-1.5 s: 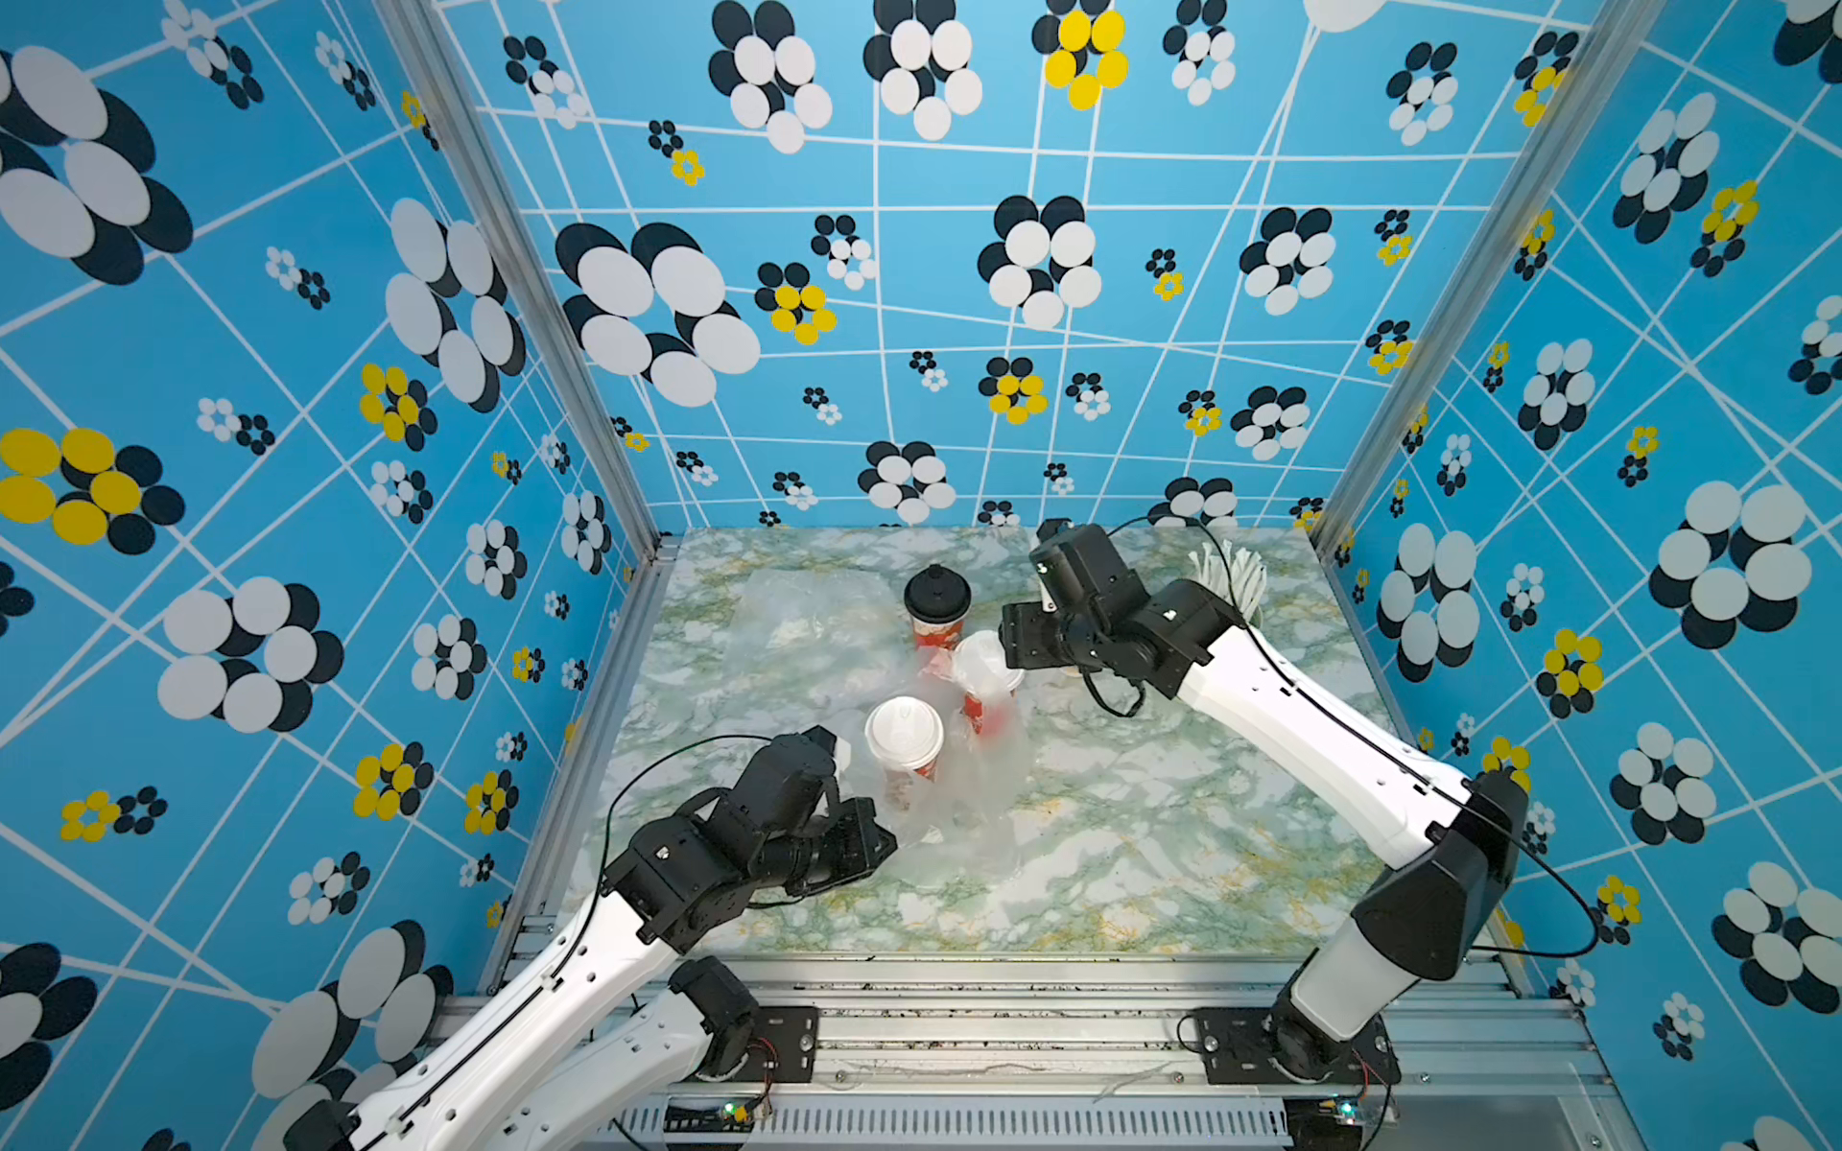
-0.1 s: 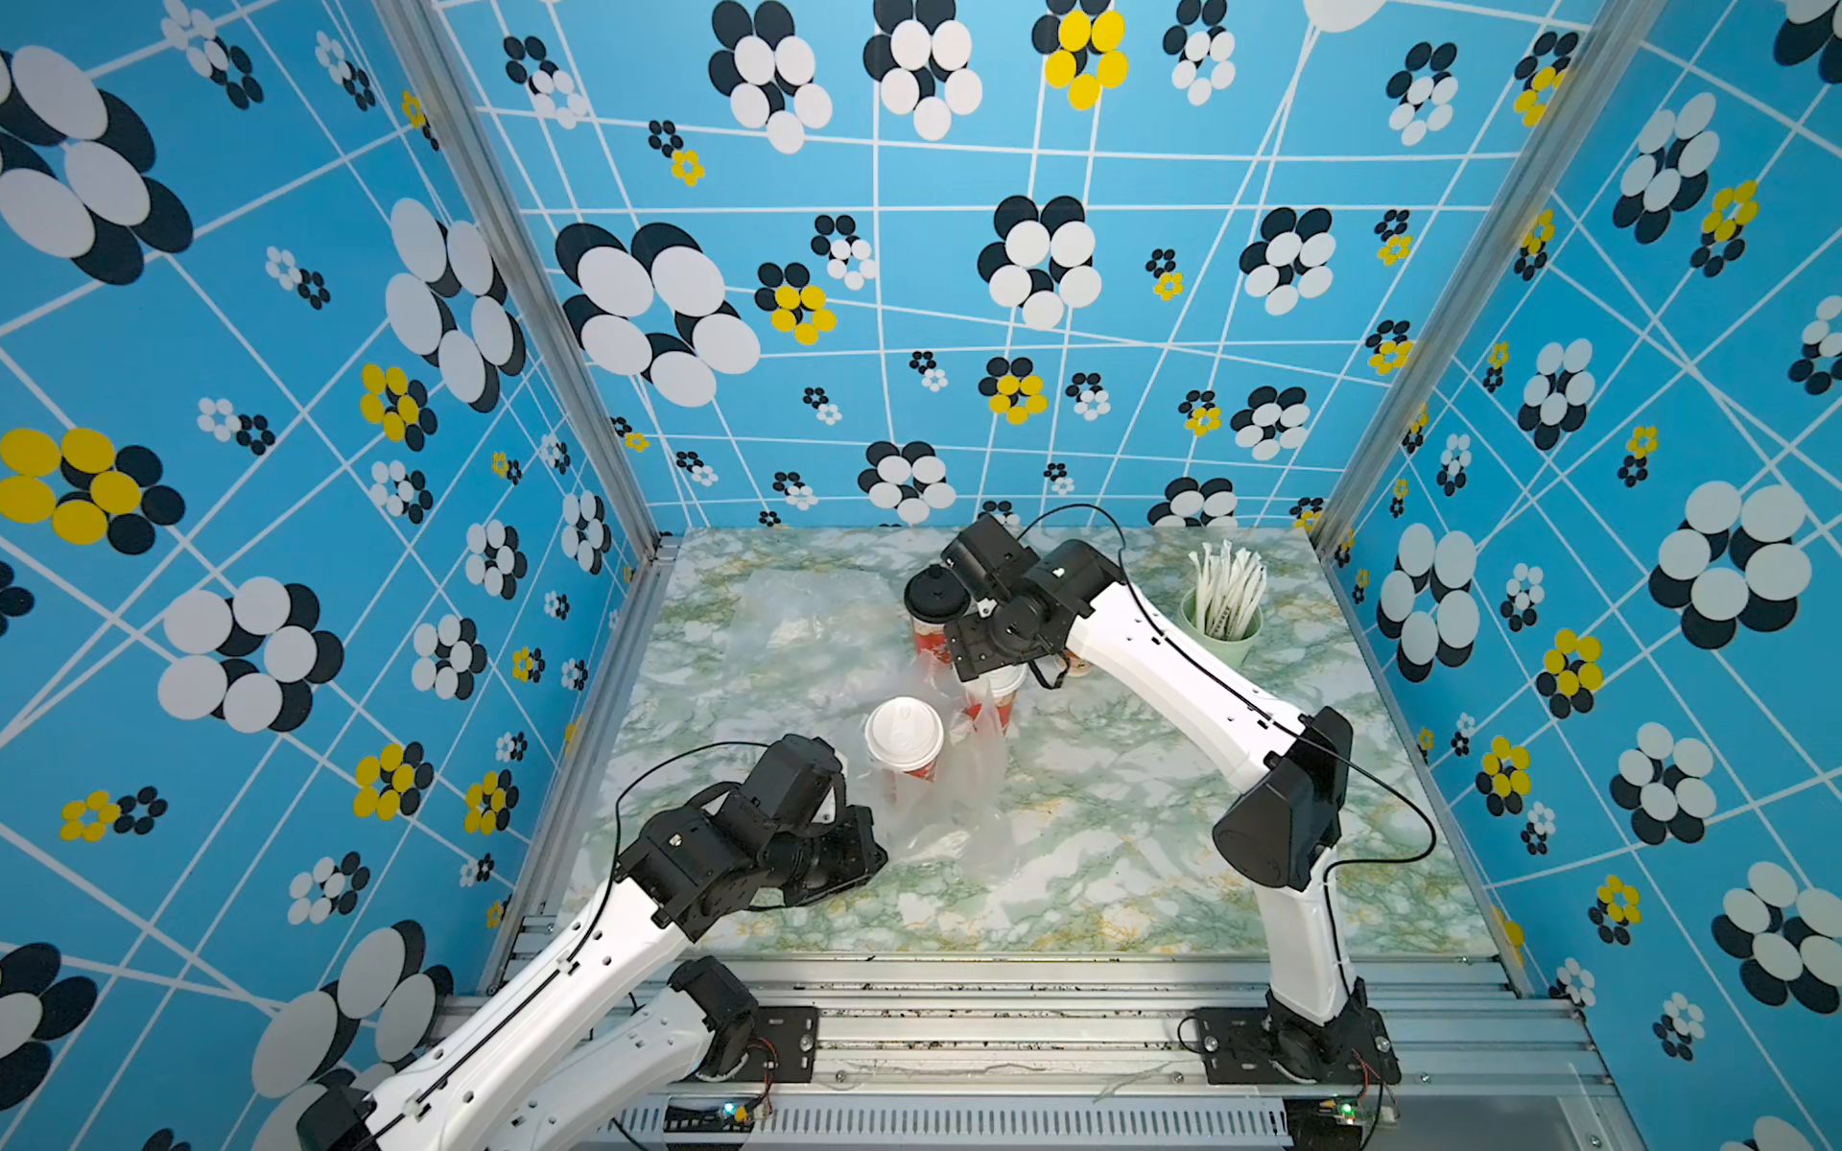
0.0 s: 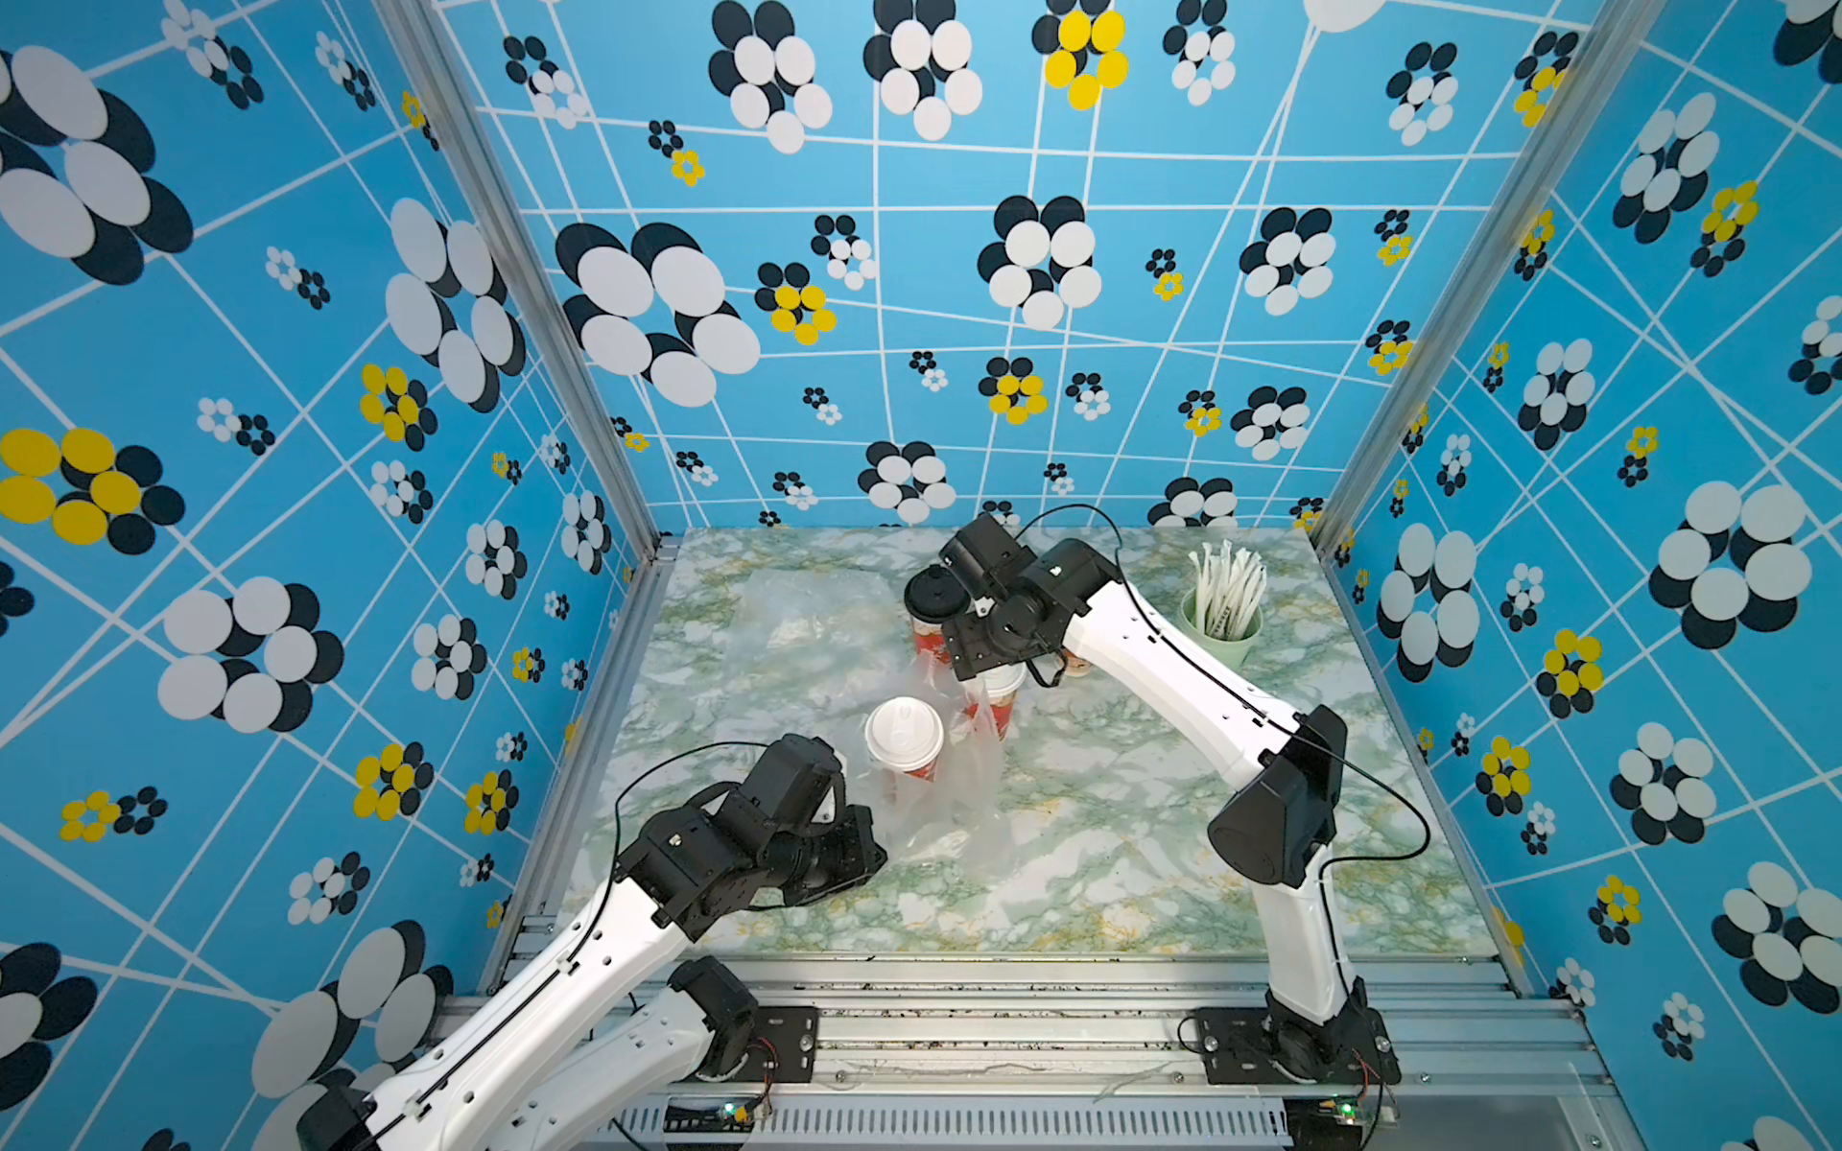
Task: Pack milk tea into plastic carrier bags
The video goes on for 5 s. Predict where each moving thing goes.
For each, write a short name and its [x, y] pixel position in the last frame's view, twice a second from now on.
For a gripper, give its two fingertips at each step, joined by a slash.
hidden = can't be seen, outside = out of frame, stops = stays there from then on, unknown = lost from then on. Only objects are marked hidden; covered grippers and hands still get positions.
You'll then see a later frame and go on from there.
red cup with white lid: [990, 693] [991, 696] [992, 698] [993, 699] [1012, 701] [1057, 707] [1079, 711] stops
robot's right gripper: [962, 657]/[1022, 638] [967, 643]/[1029, 627] [958, 670]/[1019, 651] [962, 671]/[1021, 653] [971, 670]/[1027, 652] [1041, 674]/[1099, 661] [1046, 669]/[1109, 657] [1060, 672]/[1122, 661] [1067, 663]/[1130, 654] [1064, 668]/[1122, 660] [1066, 668]/[1116, 661]

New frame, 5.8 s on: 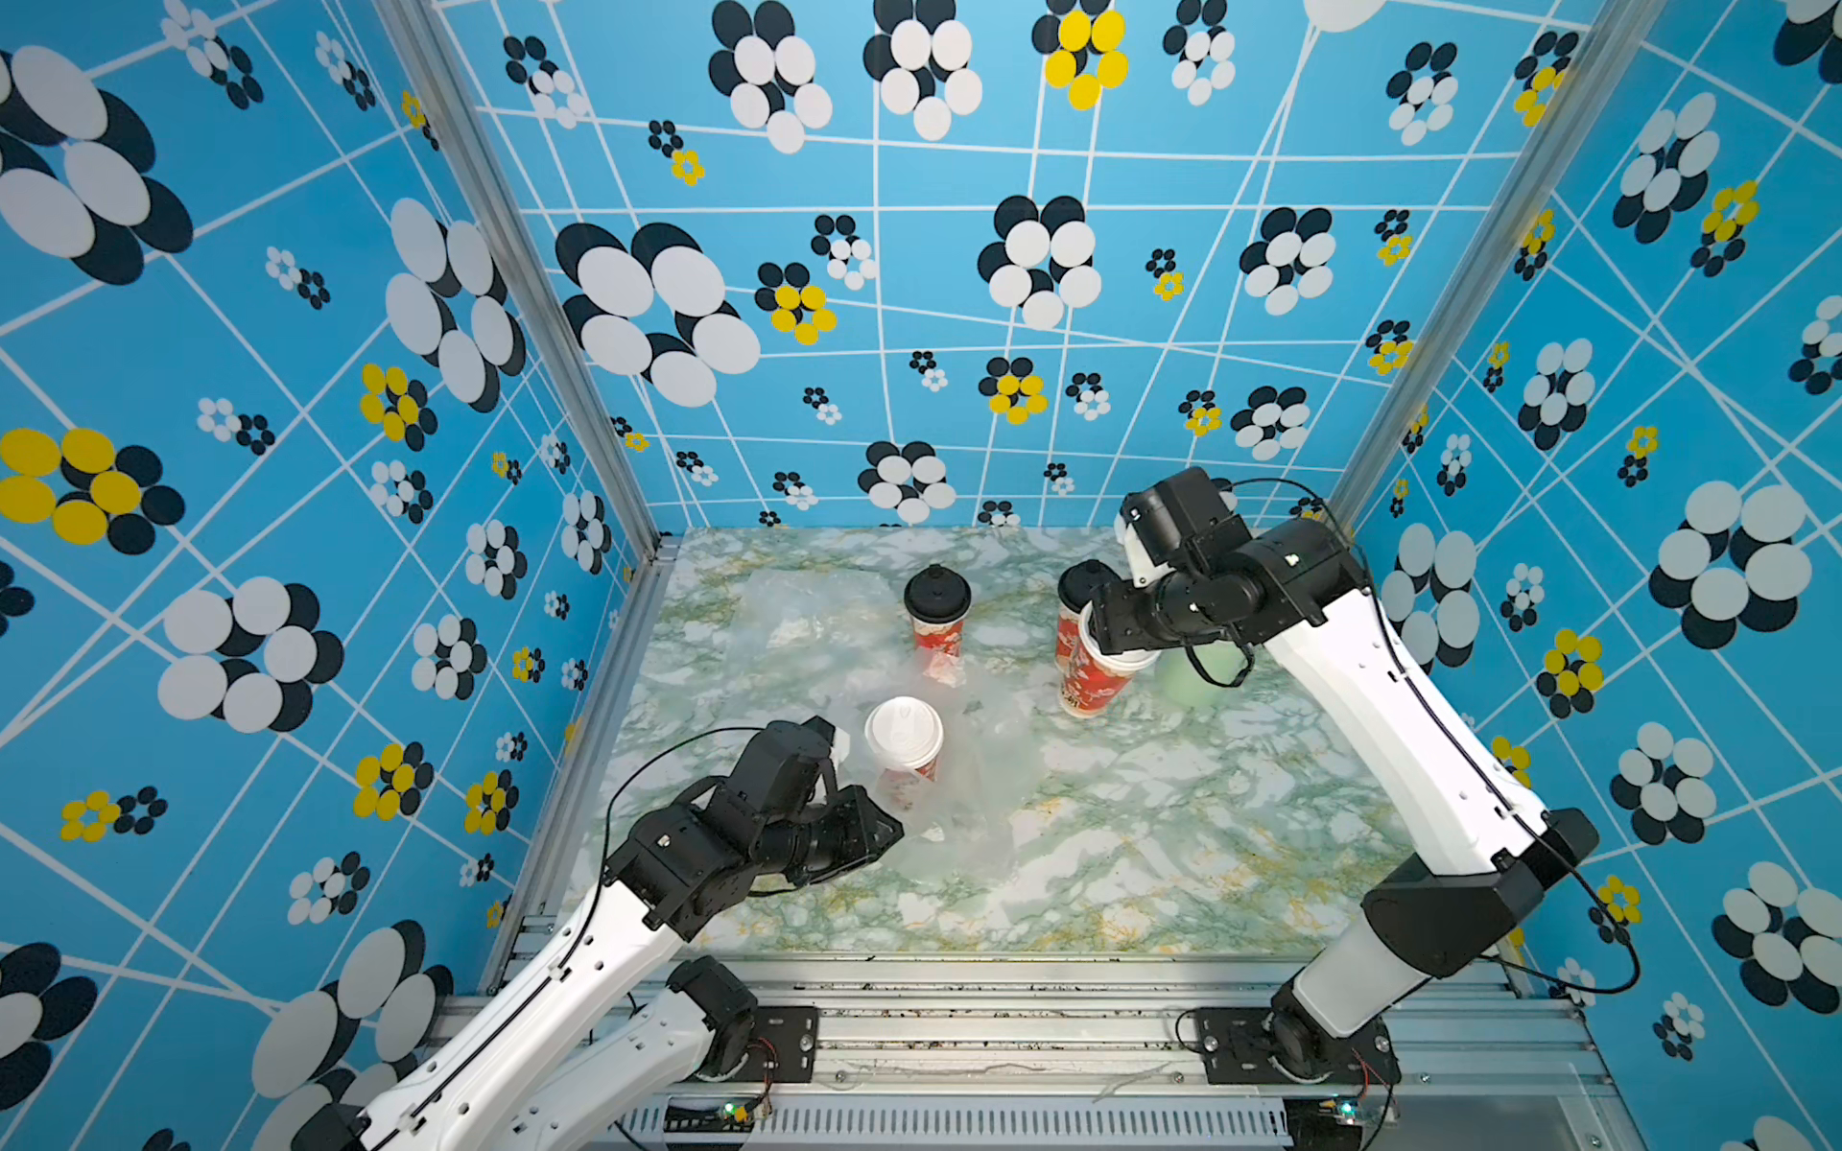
red cup with white lid: [1102, 665] [1045, 630] [980, 706] [960, 739] [965, 745] [981, 771] [986, 802] [978, 815] [963, 814] [964, 831] [970, 829]
robot's left gripper: [896, 830]/[906, 825] [917, 813]/[917, 813] [920, 811]/[920, 811] [921, 812]/[921, 812] [920, 811]/[920, 811] [921, 810]/[921, 810] [923, 809]/[923, 809] [927, 806]/[927, 806] stops
robot's right gripper: [1093, 628]/[1148, 621] [1054, 609]/[1113, 595] [979, 684]/[1034, 661] [944, 709]/[998, 684] [949, 715]/[1004, 689] [968, 731]/[1023, 703] [970, 781]/[1021, 750] [949, 780]/[1000, 751] [932, 782]/[982, 754] [932, 798]/[981, 771] [941, 803]/[990, 777]

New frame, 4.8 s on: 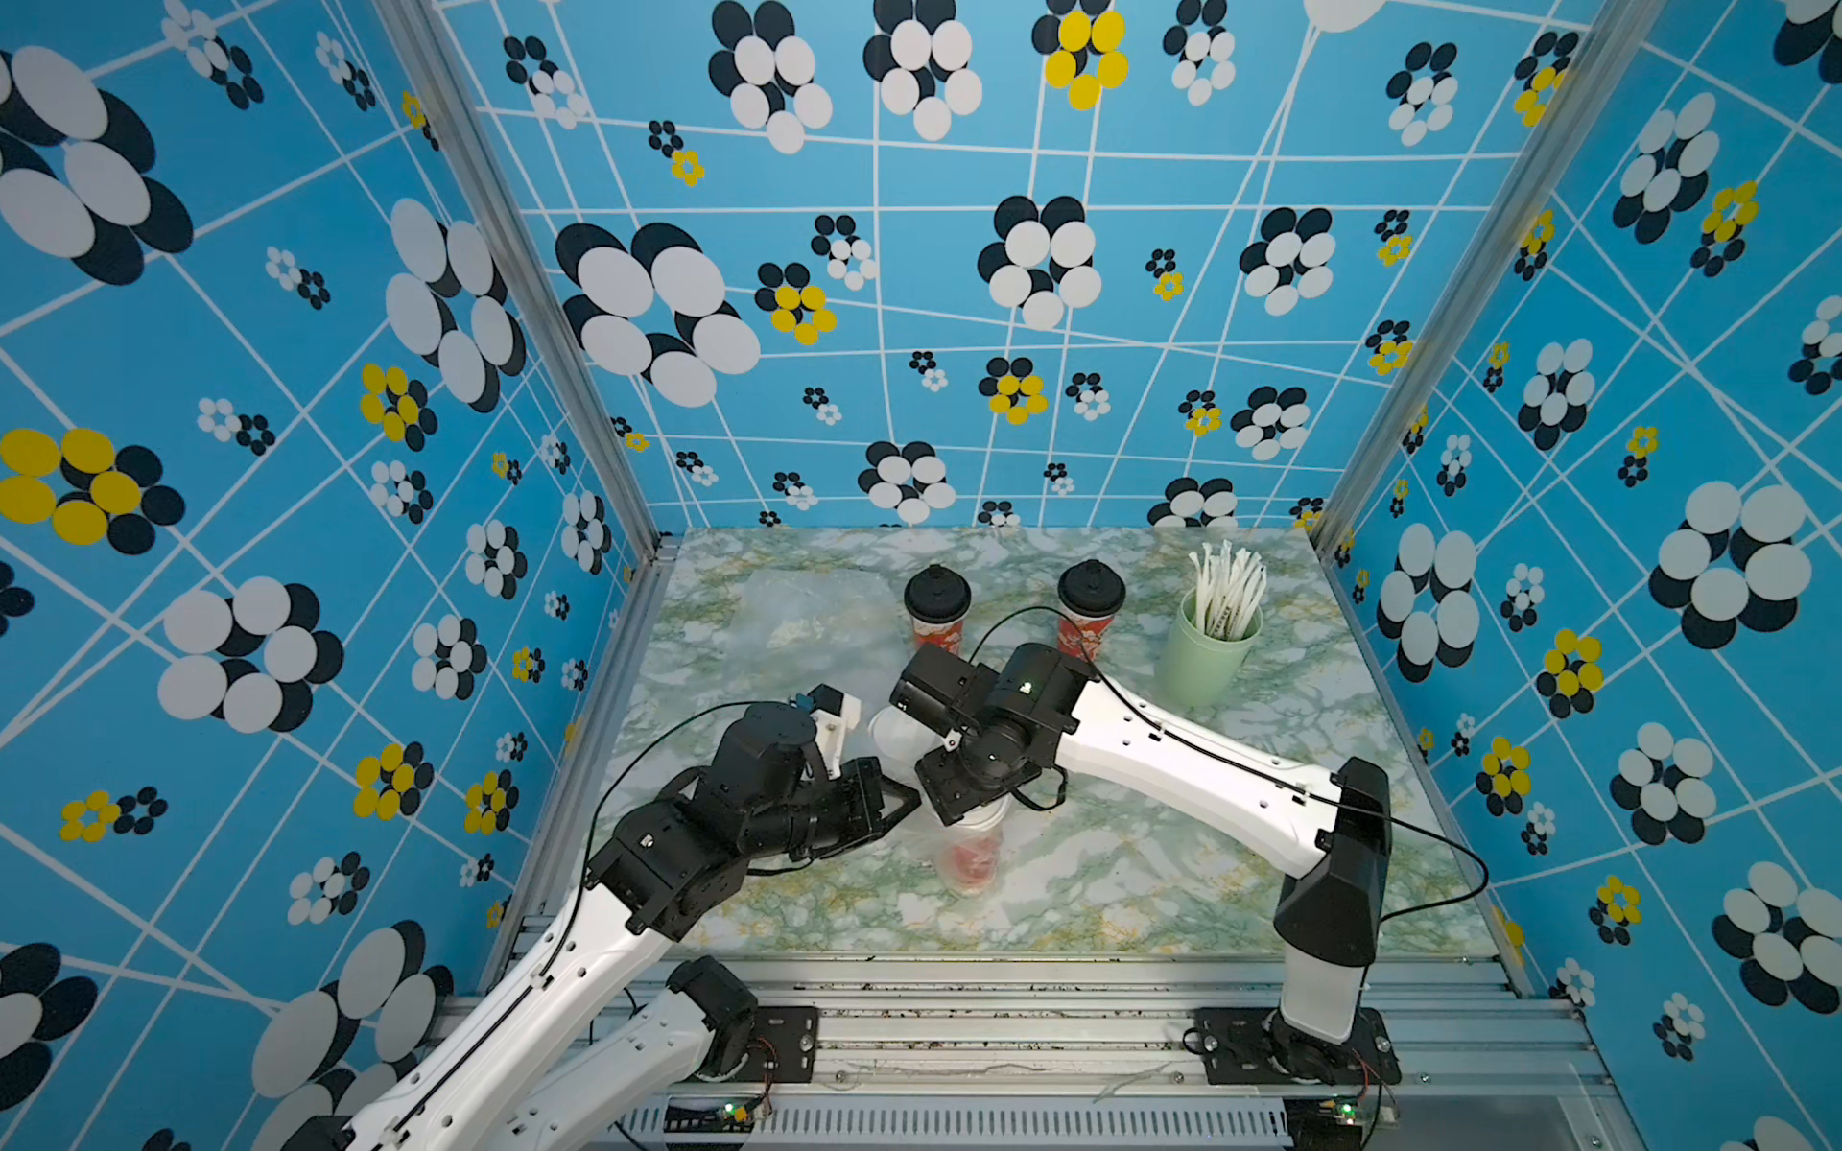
robot's left gripper: [920, 794]/[920, 794] [921, 801]/[921, 801] [924, 805]/[924, 805] [924, 805]/[924, 805] [922, 806]/[922, 806] [921, 807]/[921, 807] [879, 786]/[910, 772] [872, 744]/[893, 735] [873, 734]/[887, 727] stops
robot's right gripper: [940, 802]/[988, 776] [933, 778]/[995, 747] [989, 762]/[1033, 743] [966, 772]/[1009, 751] [999, 740]/[1000, 739] [980, 704]/[980, 704] [972, 702]/[1003, 687] [1140, 620]/[1177, 619] [1177, 566]/[1199, 570] [1171, 537]/[1195, 538] [1176, 557]/[1195, 557]

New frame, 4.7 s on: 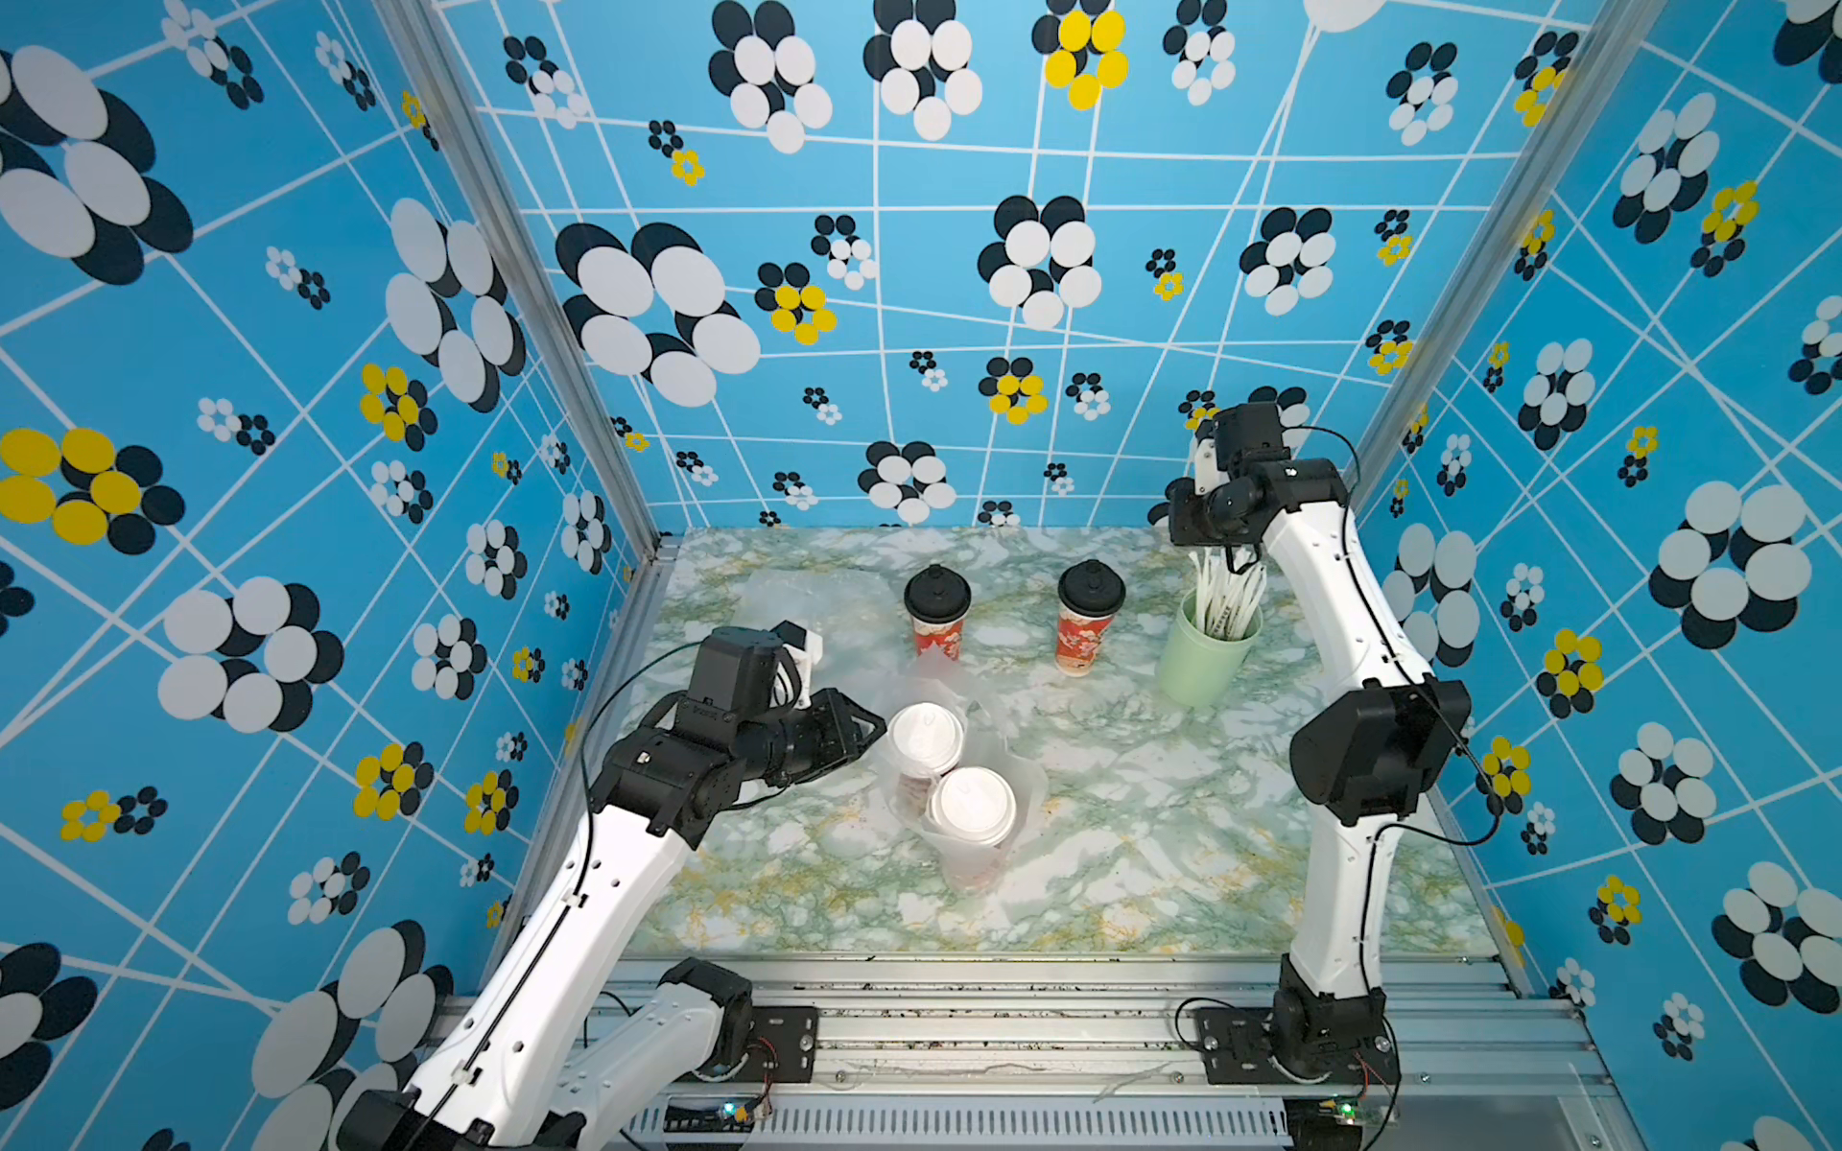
robot's right gripper: [1172, 527]/[1196, 527] [1177, 573]/[1194, 572] [1176, 582]/[1204, 580] [1182, 565]/[1214, 563] [1188, 574]/[1219, 571] [1193, 577]/[1217, 576] [1217, 570]/[1235, 571] [1201, 580]/[1221, 581] [1202, 584]/[1216, 584] [1207, 588]/[1214, 588] [1233, 571]/[1238, 571]

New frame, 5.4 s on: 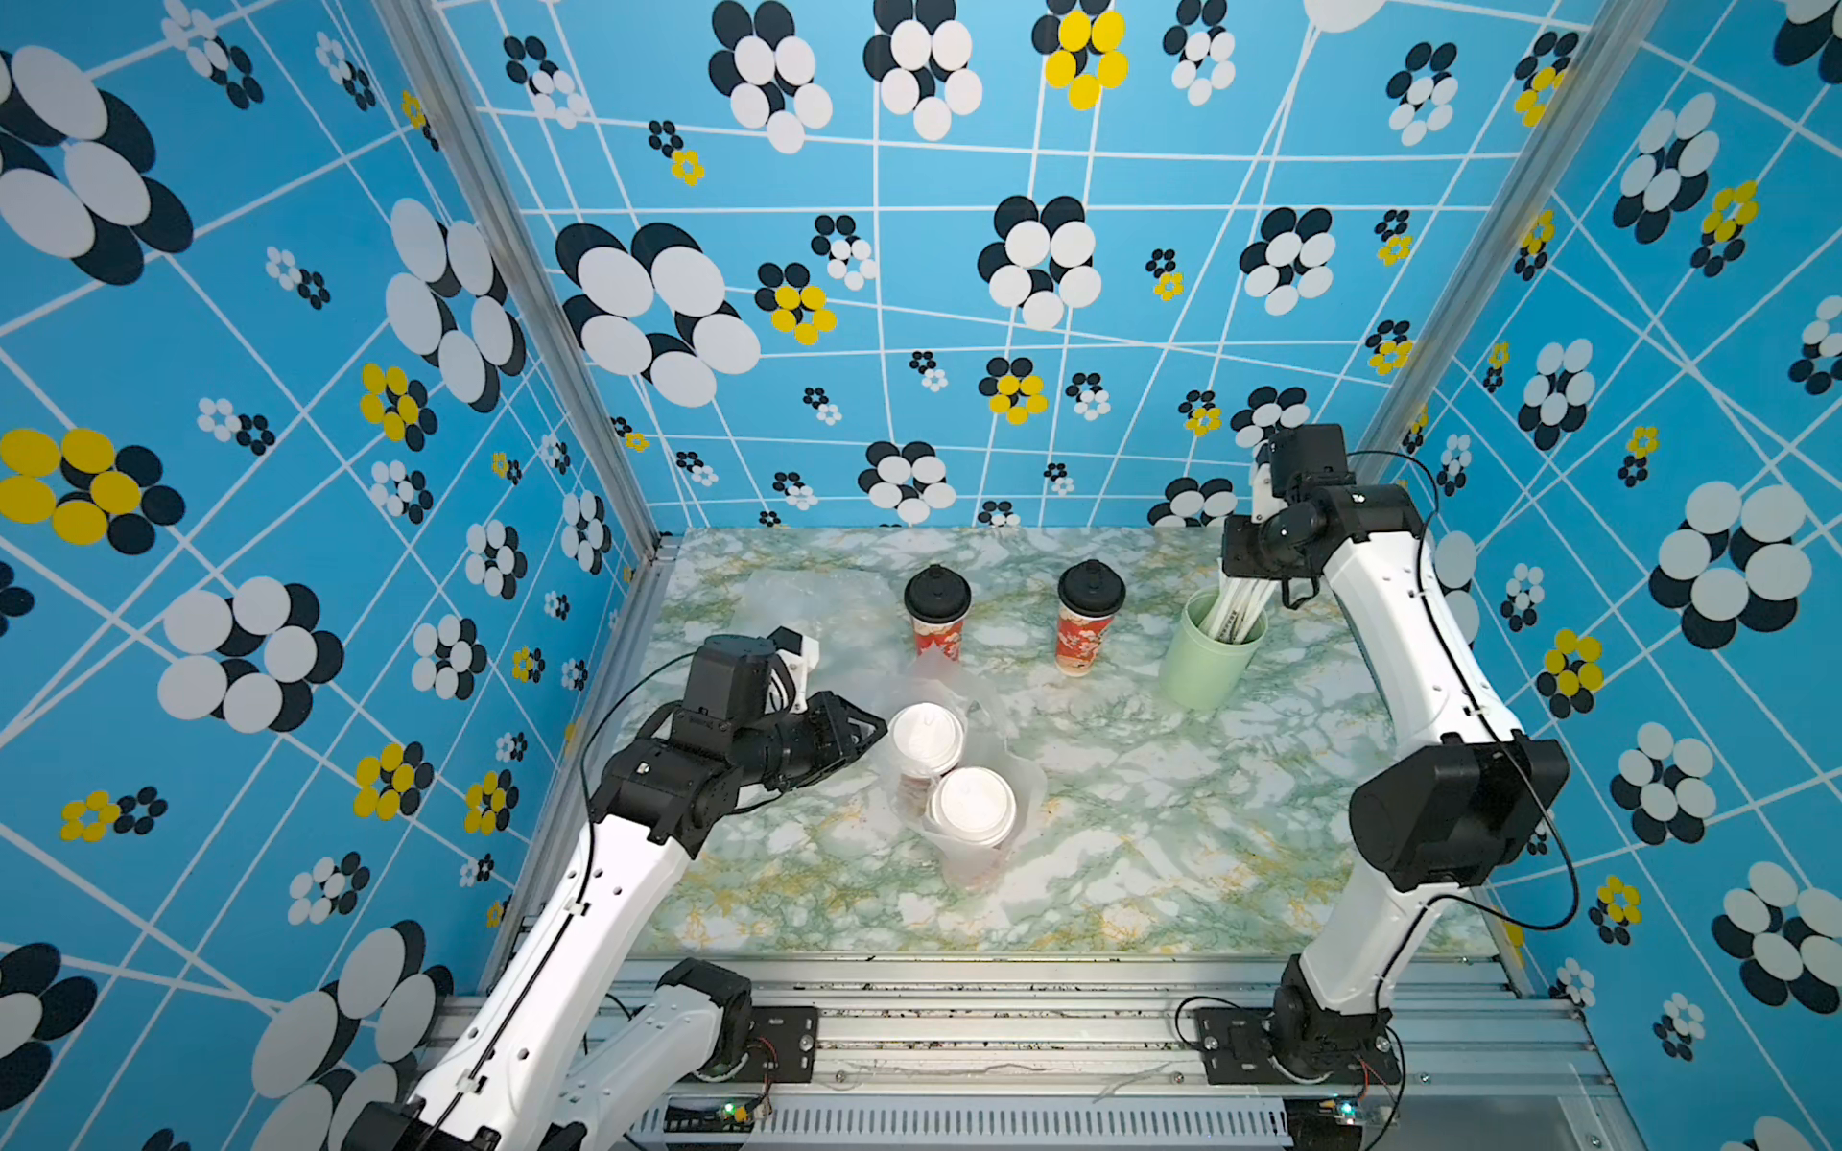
white wrapped straw: [1220, 610] [1220, 610] [1220, 610] [1220, 610] [1225, 599] [1209, 585] [1106, 564] [938, 604] [901, 665] [895, 716] [894, 706]
robot's right gripper: [1238, 558]/[1248, 559] [1231, 570]/[1241, 571] [1204, 589]/[1220, 590] [1201, 584]/[1206, 585] [1218, 563]/[1223, 563] [1224, 541]/[1225, 541] [1128, 513]/[1128, 513] [958, 560]/[959, 560] [901, 616]/[902, 616] [892, 668]/[892, 668] [886, 636]/[886, 636]

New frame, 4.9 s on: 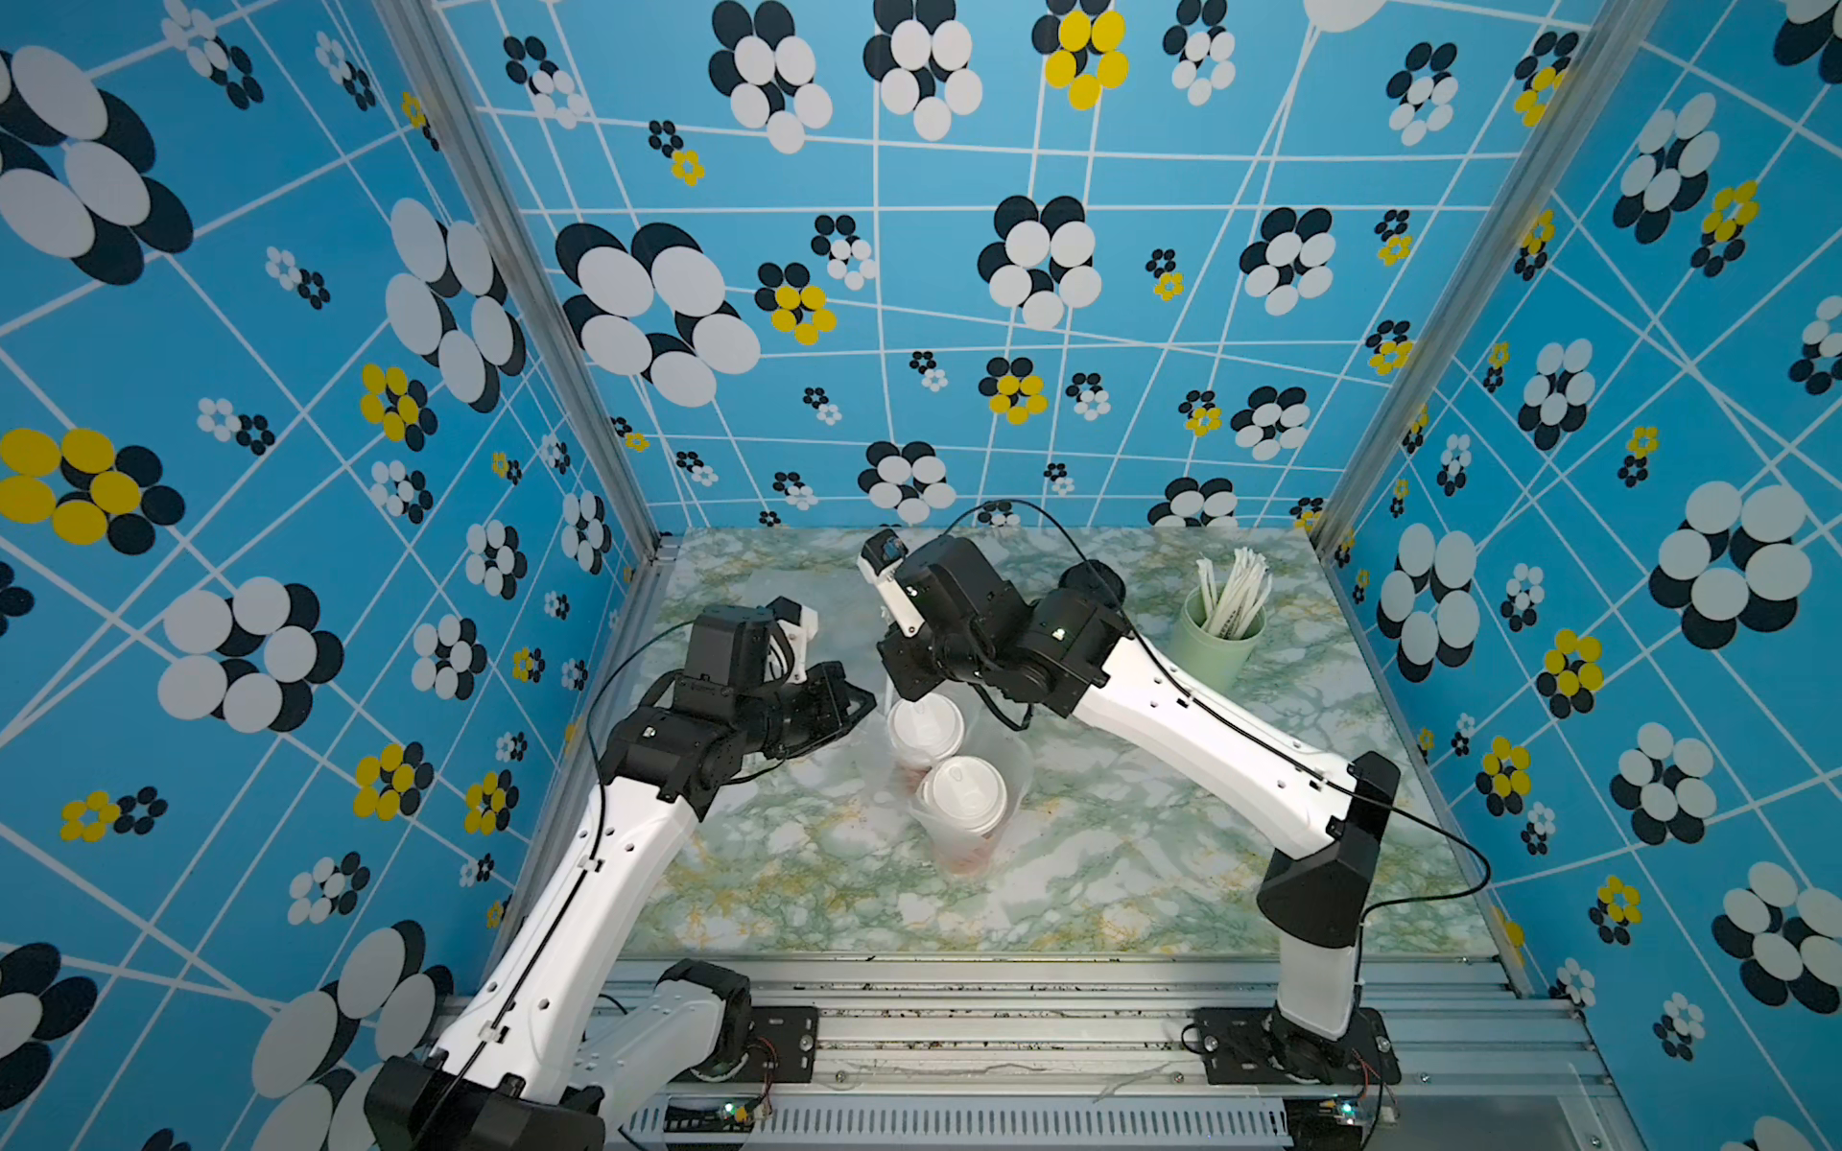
white wrapped straw: [1229, 616] [1229, 616] [1229, 616] hidden hidden [1229, 616] [1229, 616] [1231, 614] [1246, 594] [1174, 612] [1065, 687]
robot's left gripper: [872, 697]/[872, 697] [873, 693]/[873, 693] [870, 692]/[870, 692] [858, 698]/[876, 689] [851, 717]/[870, 707] [851, 721]/[870, 712] [852, 722]/[870, 712] [851, 723]/[870, 712] [845, 736]/[873, 720] [869, 777]/[903, 762] [895, 791]/[909, 786]
robot's right gripper: [889, 639]/[890, 639] [885, 656]/[886, 656] [877, 699]/[894, 682] [974, 590]/[1002, 575] [1189, 588]/[1212, 590] [1222, 571]/[1232, 573] [1226, 559]/[1235, 561] [1225, 559]/[1228, 560] [1280, 495]/[1281, 495] [1216, 517]/[1217, 517] [1082, 612]/[1083, 611]

